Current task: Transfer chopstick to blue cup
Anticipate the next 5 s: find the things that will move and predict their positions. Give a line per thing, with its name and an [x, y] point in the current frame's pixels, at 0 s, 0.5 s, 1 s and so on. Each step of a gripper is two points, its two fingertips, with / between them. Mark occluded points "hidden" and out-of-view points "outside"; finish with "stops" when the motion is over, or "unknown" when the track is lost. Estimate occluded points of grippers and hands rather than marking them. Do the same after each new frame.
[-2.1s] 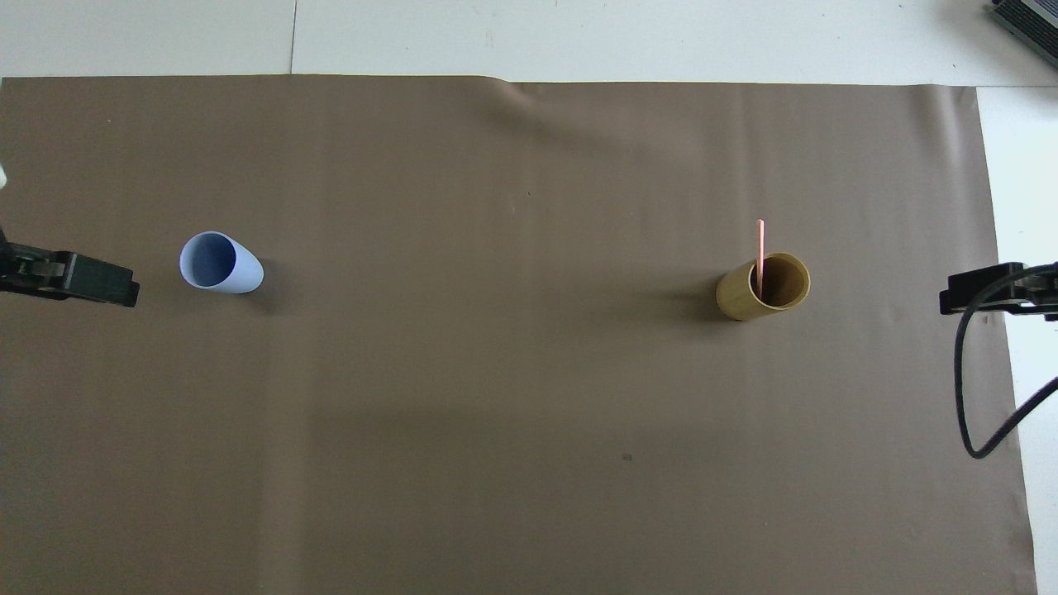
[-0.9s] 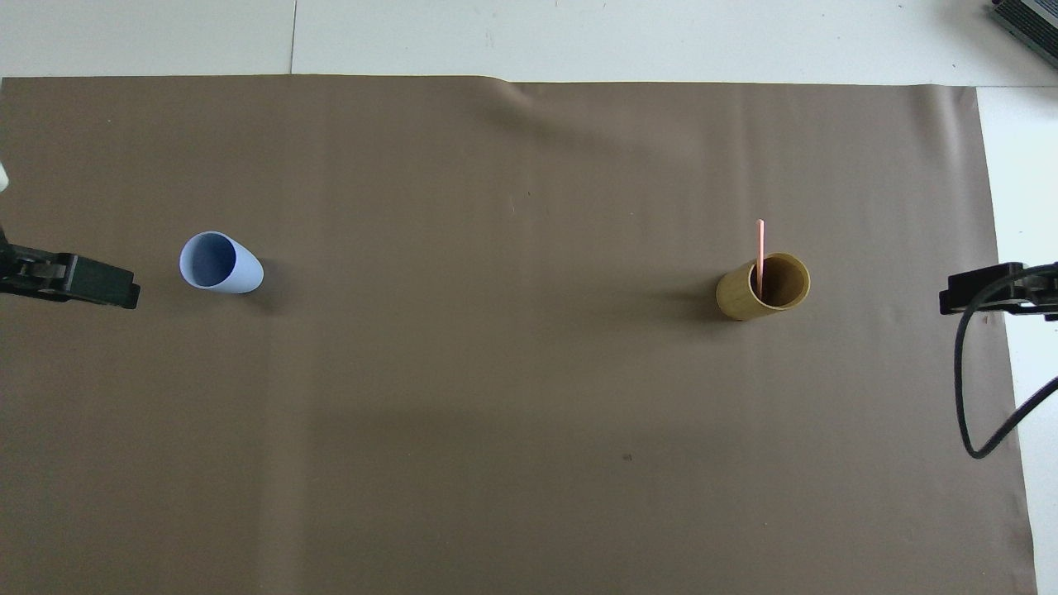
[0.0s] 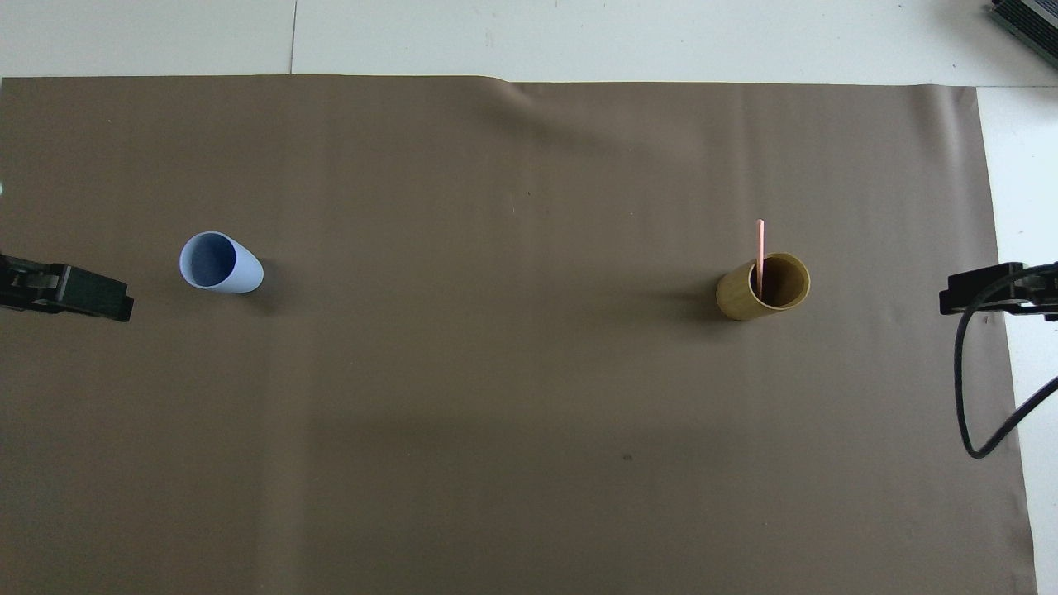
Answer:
blue cup: [222, 263] [222, 263] [222, 263] [222, 263] [222, 263] [222, 263] [222, 263] [222, 263] [222, 263] [237, 260] [266, 255]
robot's left gripper: [120, 308]/[18, 299] [119, 308]/[17, 299] [119, 307]/[18, 298] [119, 305]/[17, 296] [109, 307]/[9, 294] [96, 297]/outside [150, 266]/[63, 257] [179, 248]/[105, 244] [205, 259]/[142, 257] [201, 258]/[185, 259] [235, 255]/[232, 255]

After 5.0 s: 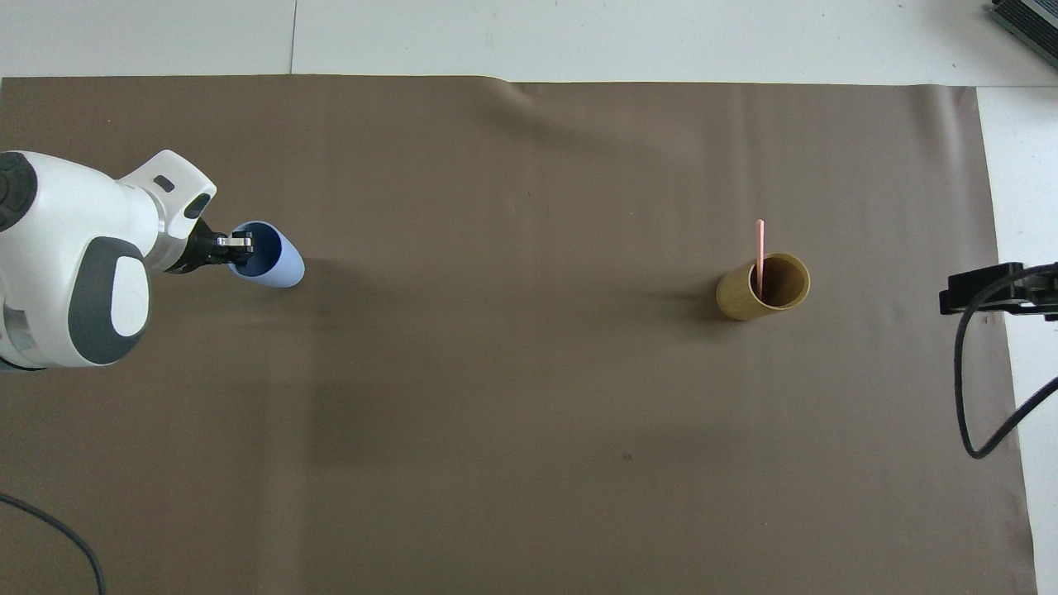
blue cup: [266, 255] [421, 285] [480, 314] [487, 325] stops
robot's left gripper: [235, 255]/[232, 255] [396, 286]/[392, 287] [454, 314]/[450, 314] [484, 315]/[444, 320] [421, 305]/[353, 313] [243, 288]/[165, 284] [120, 265]/[20, 258] [114, 279]/[13, 271] [121, 281]/[20, 272] [100, 280]/outside [100, 281]/outside
robot's right gripper: [1047, 309]/[948, 303] [1047, 309]/[948, 303] [1047, 309]/[948, 303] [1047, 309]/[948, 303] [1047, 309]/[948, 303] [1047, 309]/[948, 303] [1047, 309]/[948, 303] [1047, 309]/[948, 303] [1026, 290]/[931, 296] [915, 244]/[844, 273] [811, 204]/[759, 243]

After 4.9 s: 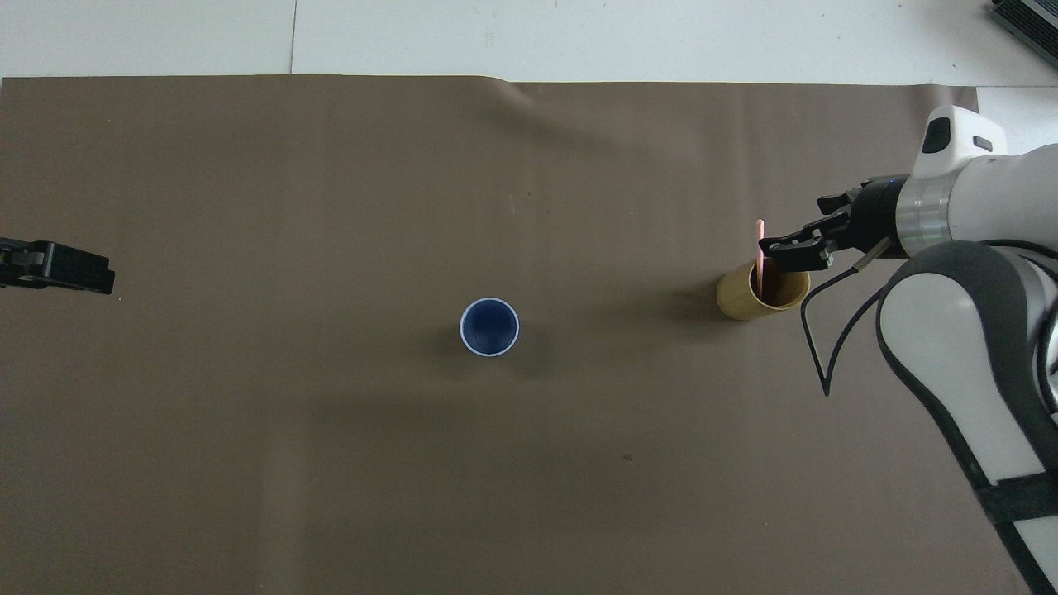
pink chopstick: [760, 264] [760, 264] [761, 264] [762, 264] [768, 263] [790, 259] [800, 251] [674, 266] [532, 281] [485, 282] [477, 293]
robot's right gripper: [819, 207]/[766, 245] [787, 196]/[738, 236] [767, 199]/[731, 229] [768, 209]/[746, 228] [757, 217]/[753, 221] [784, 207]/[779, 210] [802, 193]/[797, 197] [659, 202]/[653, 205] [513, 226]/[506, 229] [477, 221]/[471, 223] [461, 234]/[455, 236]

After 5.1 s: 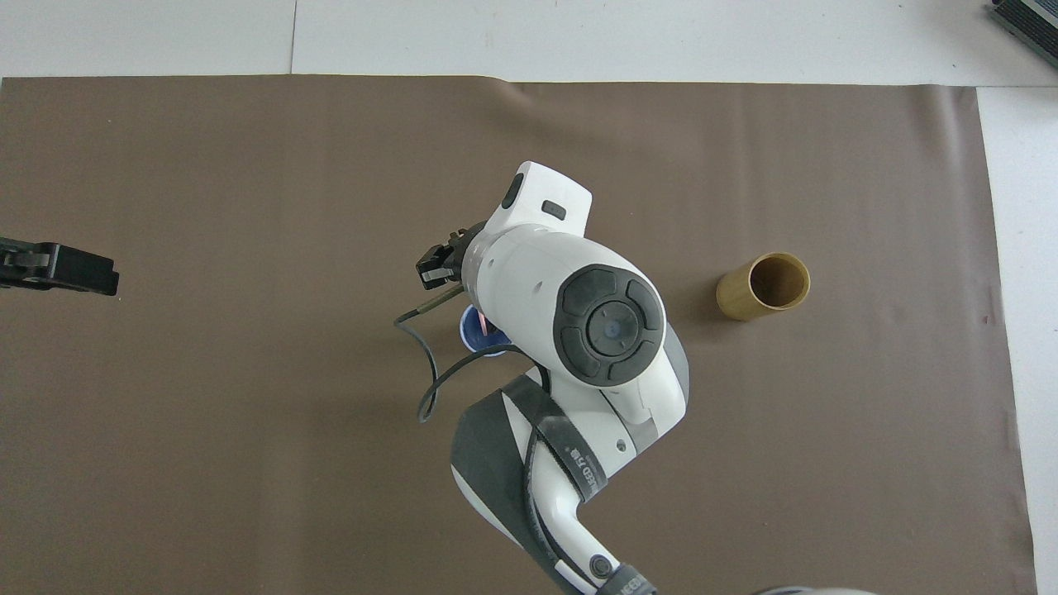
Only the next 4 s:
robot's right gripper: [462, 236]/[456, 239] [487, 235]/[447, 252] [615, 211]/[540, 228] [805, 240]/[720, 243] [971, 264]/[879, 251] [1027, 276]/[928, 273] [1041, 314]/[942, 310] [1042, 318]/[944, 314] [1045, 322]/[946, 317]

